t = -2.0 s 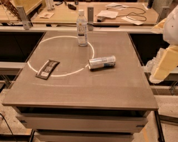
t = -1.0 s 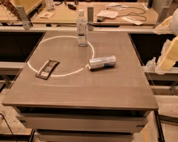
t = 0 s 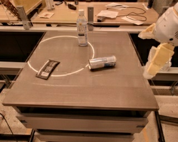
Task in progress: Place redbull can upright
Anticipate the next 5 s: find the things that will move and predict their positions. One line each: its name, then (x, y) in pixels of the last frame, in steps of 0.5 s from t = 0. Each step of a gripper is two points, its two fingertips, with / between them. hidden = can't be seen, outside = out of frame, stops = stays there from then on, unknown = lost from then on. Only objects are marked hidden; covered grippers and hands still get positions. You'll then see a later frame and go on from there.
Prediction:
robot gripper with yellow fingers: (147, 77)/(139, 36) (137, 83)/(130, 44) (132, 77)/(129, 42) (130, 77)/(126, 42) (125, 77)/(118, 41) (120, 74)/(111, 41) (116, 72)/(107, 41) (115, 73)/(104, 45) (113, 74)/(102, 48) (112, 75)/(100, 50) (109, 76)/(98, 51)

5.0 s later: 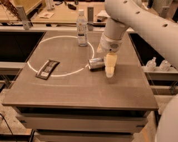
silver and blue Red Bull can: (102, 62) (102, 63) (102, 64) (104, 61) (112, 54) (114, 48) (112, 46) (107, 47) (105, 50) (103, 55) (103, 57)
robot gripper with yellow fingers: (109, 76)/(98, 51) (106, 75)/(98, 56) (103, 70)/(99, 59) (104, 67)/(99, 57) (113, 60)/(108, 50) (114, 56)/(110, 45) (110, 53)/(108, 42) (105, 52)/(104, 43) (102, 55)/(101, 46) (101, 60)/(99, 52) (100, 62)/(99, 55)

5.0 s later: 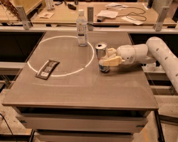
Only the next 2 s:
robot gripper with yellow fingers: (100, 62)/(99, 55) (100, 62)/(99, 55) (101, 63)/(98, 56) (105, 67)/(99, 54) (117, 75)/(105, 49)

